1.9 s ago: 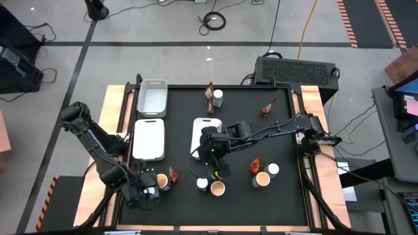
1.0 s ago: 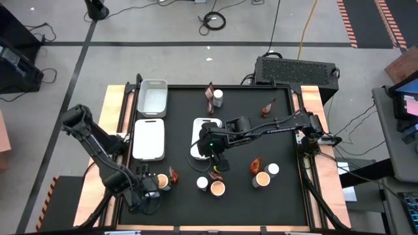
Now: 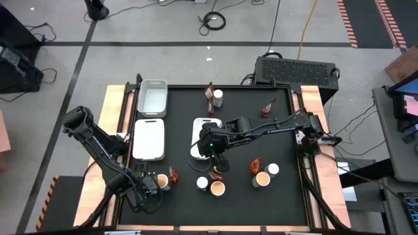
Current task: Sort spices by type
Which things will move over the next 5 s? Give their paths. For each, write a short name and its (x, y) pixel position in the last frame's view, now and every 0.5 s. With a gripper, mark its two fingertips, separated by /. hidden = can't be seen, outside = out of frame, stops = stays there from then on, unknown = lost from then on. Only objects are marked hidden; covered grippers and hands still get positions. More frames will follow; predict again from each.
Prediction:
white-capped spice jar: (152, 190) (142, 178) (159, 145) (178, 111) (186, 105) (188, 113) stops
left gripper: (148, 194)/(157, 187) (139, 182)/(148, 175) (159, 150)/(161, 141) (180, 116)/(175, 106) (189, 111)/(184, 101) (191, 118)/(185, 109) (192, 117)/(184, 107) (183, 114)/(174, 100) (173, 115)/(167, 103) (170, 121)/(166, 114) (166, 127)/(165, 124)
right gripper: (210, 161)/(216, 173) (210, 150)/(214, 163) (225, 132)/(227, 145) (241, 114)/(241, 127) (245, 114)/(245, 127) (240, 115)/(240, 128) (238, 116)/(239, 129) (233, 111)/(233, 124) (222, 106)/(221, 120) (208, 106)/(205, 119) (195, 106)/(189, 119)

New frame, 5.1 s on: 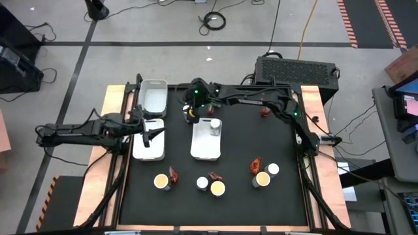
white-capped spice jar: (188, 114) (188, 114) (188, 113) (189, 111) (192, 109) (197, 119) (209, 124) (208, 123) (202, 121) (203, 121) (204, 124)
right gripper: (191, 106)/(185, 119) (192, 109)/(186, 120) (191, 110)/(187, 119) (191, 107)/(187, 117) (195, 106)/(190, 115) (199, 117)/(196, 126) (210, 121)/(207, 130) (209, 119)/(206, 129) (203, 117)/(201, 127) (204, 118)/(202, 128) (206, 120)/(203, 130)

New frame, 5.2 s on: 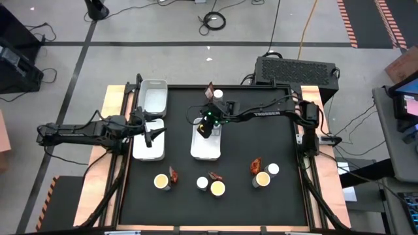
left gripper: (166, 129)/(165, 128) (166, 129)/(165, 128) (166, 129)/(165, 128) (166, 129)/(165, 128) (166, 132)/(165, 123) (166, 135)/(165, 121) (166, 137)/(165, 123) stops
right gripper: (206, 121)/(204, 131) (207, 120)/(204, 132) (207, 119)/(204, 132) (204, 124)/(203, 138) (201, 147)/(204, 161) (199, 163)/(205, 177) (200, 170)/(206, 183) (200, 176)/(206, 189) (200, 178)/(206, 190) stops

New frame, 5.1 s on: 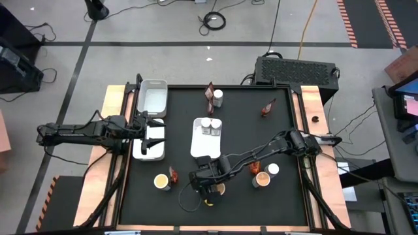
right gripper: (201, 180)/(206, 189) (199, 167)/(203, 177) (201, 145)/(203, 154) (207, 131)/(206, 141) (213, 128)/(212, 138) (216, 127)/(215, 136) (216, 127)/(215, 136) (216, 125)/(215, 138) (215, 123)/(213, 136) (208, 118)/(206, 131) (208, 120)/(207, 133)

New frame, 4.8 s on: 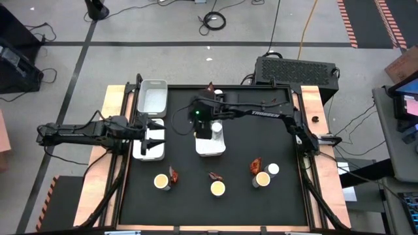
right gripper: (204, 117)/(202, 131) (214, 123)/(213, 137) (242, 138)/(245, 151) (257, 153)/(264, 165) (263, 160)/(272, 172) (265, 163)/(273, 175) (265, 164)/(274, 176) stops

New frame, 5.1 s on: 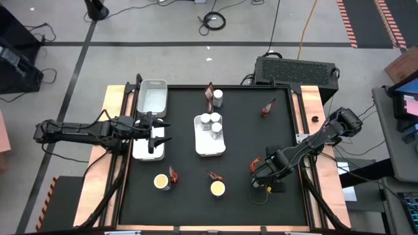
white-capped spice jar: hidden hidden hidden (230, 135) (205, 133) stops
red-brown spice packet: (255, 165) (255, 165) (253, 166) (236, 172) stops
right gripper: (266, 166)/(273, 175) (266, 166)/(273, 175) (261, 160)/(267, 169) (230, 131)/(231, 141) (205, 129)/(204, 139) (206, 128)/(205, 138) (207, 126)/(205, 137) (217, 111)/(213, 122) (233, 87)/(226, 96) (248, 63)/(238, 70) (251, 67)/(241, 74)

